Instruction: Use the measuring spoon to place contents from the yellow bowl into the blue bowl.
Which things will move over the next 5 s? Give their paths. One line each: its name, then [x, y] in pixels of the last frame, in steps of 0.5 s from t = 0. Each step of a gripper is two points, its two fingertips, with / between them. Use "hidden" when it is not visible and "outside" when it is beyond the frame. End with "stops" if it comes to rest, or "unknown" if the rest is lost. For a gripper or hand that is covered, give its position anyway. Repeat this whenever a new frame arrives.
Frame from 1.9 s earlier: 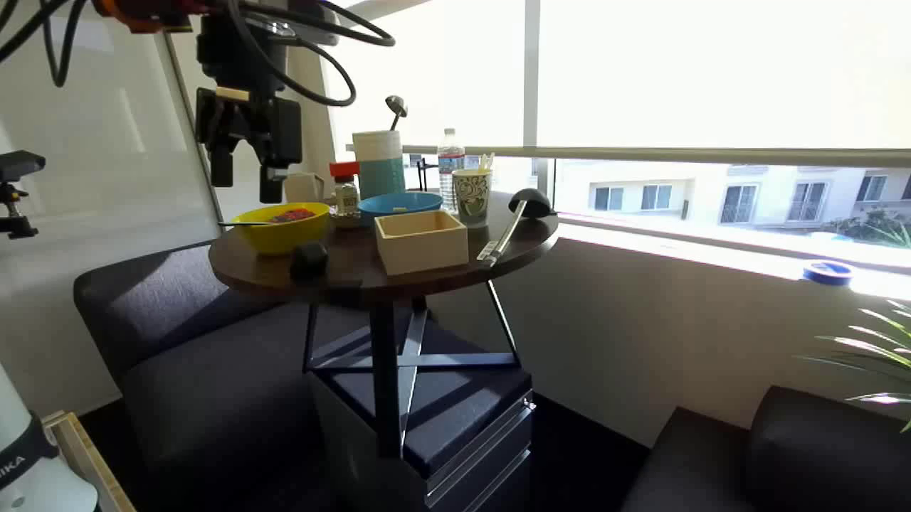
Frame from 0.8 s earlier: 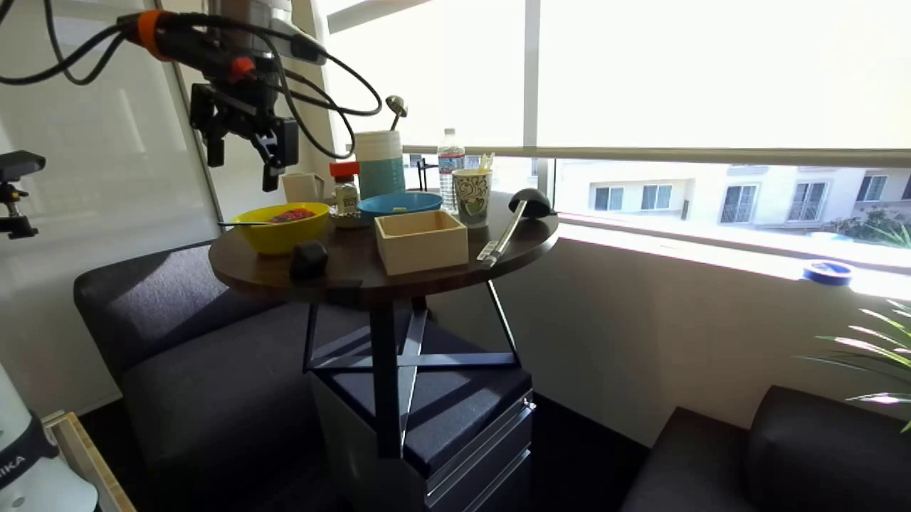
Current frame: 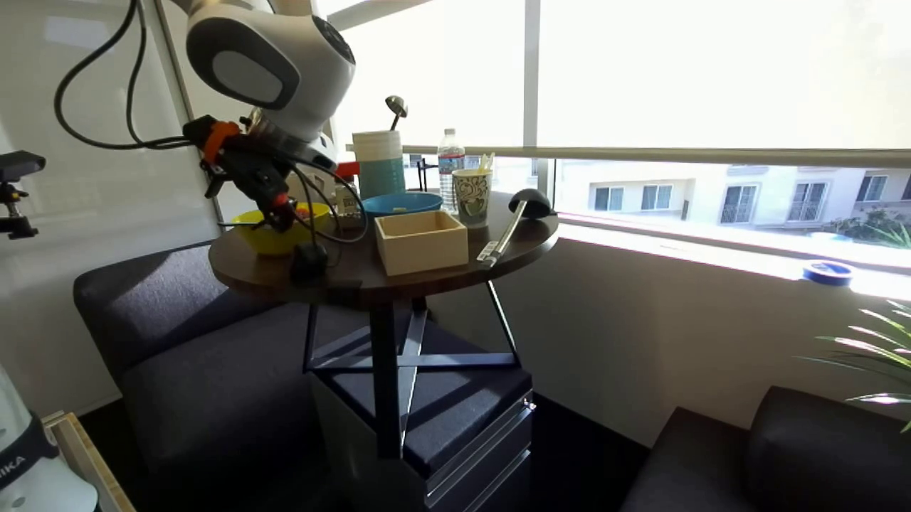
teal measuring spoon: [268, 226] [268, 226] [268, 226] [268, 226] [268, 225] [270, 213] [279, 195] [272, 208] [272, 220] stops
gripper: [254, 232]/[213, 197] [253, 238]/[215, 200] [238, 239]/[207, 205] [233, 234]/[219, 218] [234, 230]/[225, 220] [234, 220]/[232, 216] [245, 196]/[243, 194] [238, 203]/[235, 201] [242, 214]/[239, 213] [244, 216]/[241, 215] [253, 215]/[250, 214]

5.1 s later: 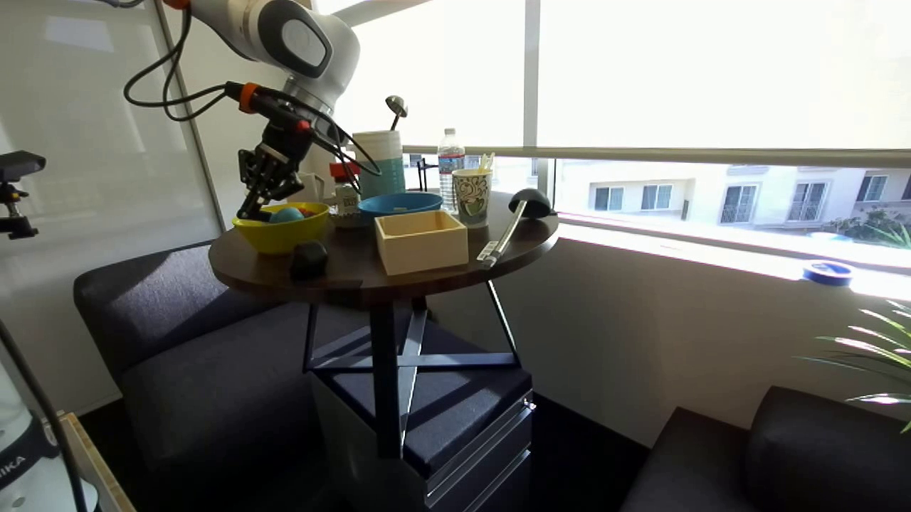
teal measuring spoon: [276, 219] [272, 211] [282, 201] [296, 188] [311, 176] [328, 177] [351, 176] [383, 176] [396, 185] [398, 188] [396, 176]
gripper: [250, 213]/[247, 212] [246, 205]/[244, 202] [256, 198]/[254, 195] [262, 188]/[260, 185] [278, 173]/[277, 170] [282, 171]/[280, 167] [319, 177]/[317, 174] [356, 175]/[354, 173] [367, 191]/[365, 189] [368, 192]/[366, 191] [369, 179]/[366, 179]

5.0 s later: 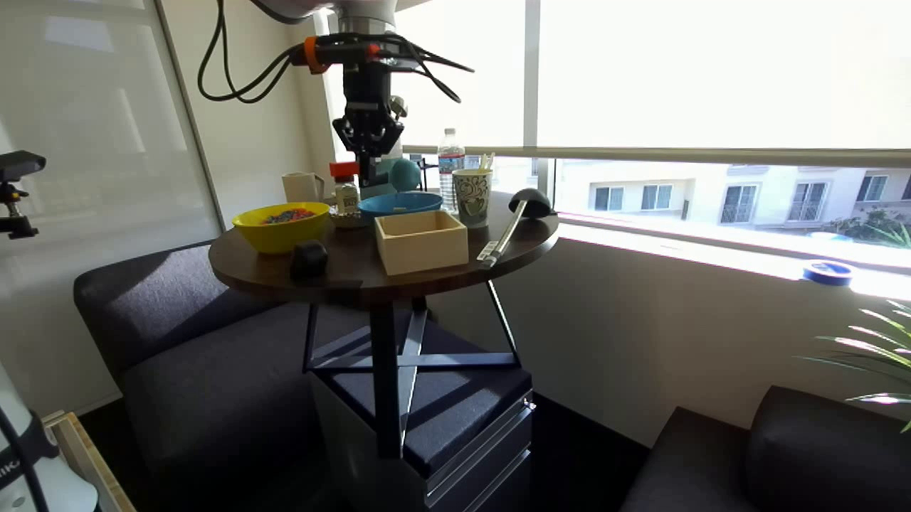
teal measuring spoon: [396, 176] [406, 176] [410, 175] [407, 173] [380, 172] [329, 174] [278, 176] [266, 198] [270, 219] stops
gripper: [369, 179]/[366, 179] [384, 183]/[381, 183] [392, 183]/[389, 184] [395, 180]/[392, 181] [366, 181]/[362, 181] [309, 173]/[305, 172] [254, 176]/[250, 174] [239, 189]/[236, 186] [247, 204]/[243, 197] [273, 212]/[254, 186] [315, 187]/[279, 158]

